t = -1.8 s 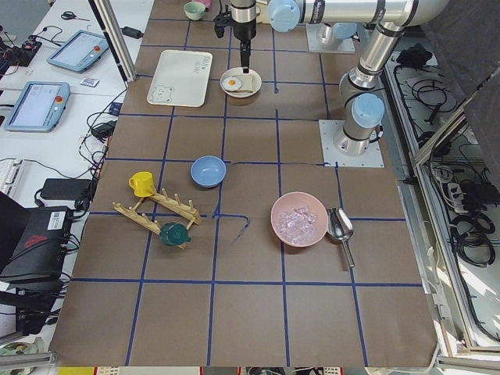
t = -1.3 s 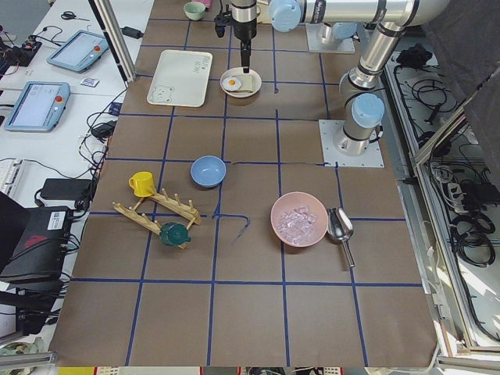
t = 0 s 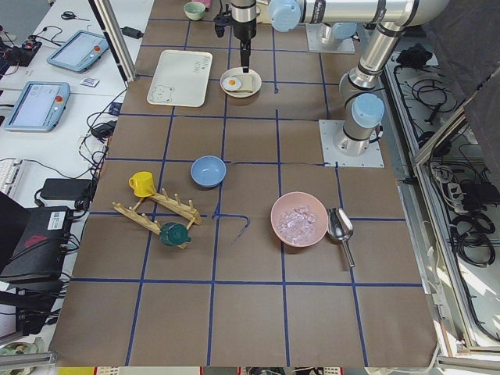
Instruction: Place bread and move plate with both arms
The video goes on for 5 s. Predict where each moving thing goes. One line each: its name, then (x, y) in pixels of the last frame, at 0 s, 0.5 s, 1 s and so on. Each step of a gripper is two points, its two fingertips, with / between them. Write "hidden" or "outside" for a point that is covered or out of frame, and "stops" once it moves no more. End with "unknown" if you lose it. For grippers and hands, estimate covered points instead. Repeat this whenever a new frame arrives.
robot's right gripper: outside outside outside outside (238, 3)/outside (242, 15)/(240, 4) (244, 18)/(242, 7) (245, 16)/(244, 8) (245, 11)/(245, 9) (243, 1)/(243, 0) outside

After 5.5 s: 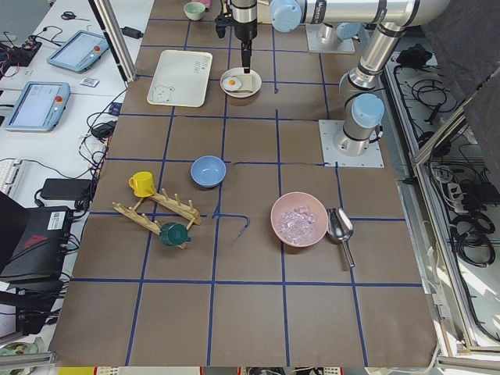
bread slice with brown crust: hidden hidden (240, 63) (236, 67) (236, 70) (237, 72) (238, 76) stops
robot's left gripper: (247, 74)/(248, 58) (248, 74)/(248, 58) (248, 75)/(248, 59) (248, 75)/(248, 59) (248, 76)/(249, 61) (248, 76)/(249, 61) (248, 77)/(249, 61) (248, 77)/(249, 62) (247, 83)/(247, 69) (240, 86)/(238, 71) (236, 89)/(234, 73)
robot's right gripper: (232, 12)/(232, 10) (242, 47)/(242, 45) (237, 62)/(237, 60) (235, 66)/(235, 64) (235, 67)/(235, 66) (235, 72)/(237, 59) (230, 66)/(234, 53) (224, 34)/(225, 23) (228, 3)/outside outside outside

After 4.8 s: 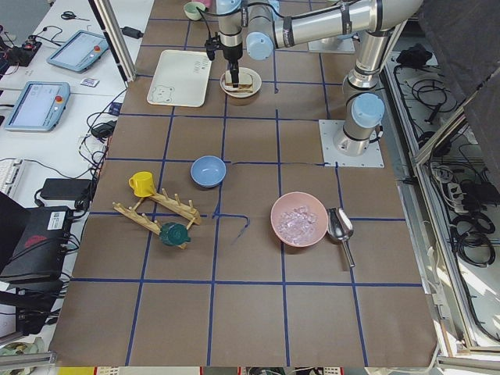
round white plate: (241, 82) (241, 82) (241, 82) (241, 82) (240, 82) (240, 83) (238, 80) (232, 74) (222, 69) (205, 66) (195, 67)
robot's left gripper: (236, 88)/(234, 73) (236, 92)/(235, 76) (238, 101)/(238, 85) (239, 104)/(239, 92) (239, 103)/(239, 95) (239, 102)/(239, 95) (238, 98)/(238, 98) (232, 92)/(232, 91) (222, 83)/(222, 82) (203, 80)/(203, 79) (192, 85)/(193, 85)

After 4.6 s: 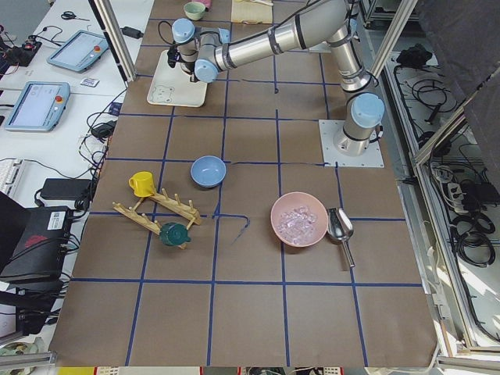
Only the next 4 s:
round white plate: (200, 65) (193, 68) (187, 71) stops
robot's left gripper: (198, 81)/(198, 80) (191, 87)/(191, 86) (185, 88)/(186, 88) (180, 87)/(180, 86) (178, 87)/(180, 73) (181, 78)/(184, 61) (200, 65)/(202, 47) (226, 62)/(226, 45) (236, 67)/(236, 50)

